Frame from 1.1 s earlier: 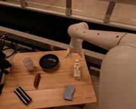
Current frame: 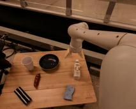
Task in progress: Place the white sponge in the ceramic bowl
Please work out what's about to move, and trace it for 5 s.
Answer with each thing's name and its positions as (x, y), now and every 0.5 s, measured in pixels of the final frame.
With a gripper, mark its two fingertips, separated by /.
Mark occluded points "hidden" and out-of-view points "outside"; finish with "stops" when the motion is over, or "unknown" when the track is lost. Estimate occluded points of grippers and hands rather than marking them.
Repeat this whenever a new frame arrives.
blue-gray sponge: (69, 92) (69, 92) (69, 92) (69, 92) (69, 92) (69, 92) (69, 92) (69, 92) (69, 92) (68, 91) (67, 89)
robot's right gripper: (66, 59)/(81, 58) (66, 59)/(81, 58) (66, 61)/(80, 60) (64, 64)/(79, 63) (62, 67)/(77, 65) (61, 70)/(76, 68) (60, 73)/(75, 72) (60, 74)/(75, 73) (63, 80)/(78, 81) (60, 86)/(75, 87) (60, 87)/(75, 89)

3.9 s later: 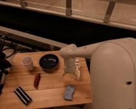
blue-gray sponge: (69, 92) (68, 91) (67, 89) (67, 88) (66, 86) (65, 85) (64, 83) (63, 82) (62, 80) (61, 79) (60, 77)
robot's right gripper: (63, 79)/(78, 79) (61, 85)/(76, 86) (60, 88)/(75, 89) (61, 88)/(76, 89) (63, 88)/(77, 91) (66, 90)/(76, 92) (70, 91)/(72, 91) (70, 90)/(71, 90) (70, 88)/(71, 88) (65, 80)/(66, 80) (63, 75)/(64, 75)

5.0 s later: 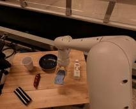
blue-gray sponge: (60, 77) (59, 74) (58, 71) (56, 68) (55, 65) (54, 62) (53, 60) (52, 57) (50, 54) (49, 51) (48, 48)
robot's right gripper: (63, 75)/(64, 75) (57, 73)/(61, 73) (55, 70)/(56, 70) (51, 62)/(52, 62) (48, 57)/(52, 57) (49, 58)/(51, 58) (49, 57)/(51, 57) (50, 50)/(52, 50) (51, 46)/(53, 45) (50, 47)/(51, 46) (46, 47)/(53, 47)

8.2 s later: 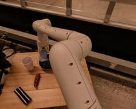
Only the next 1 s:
robot's right gripper: (42, 54)/(45, 53) (37, 54)/(49, 53) (38, 52)/(52, 52)

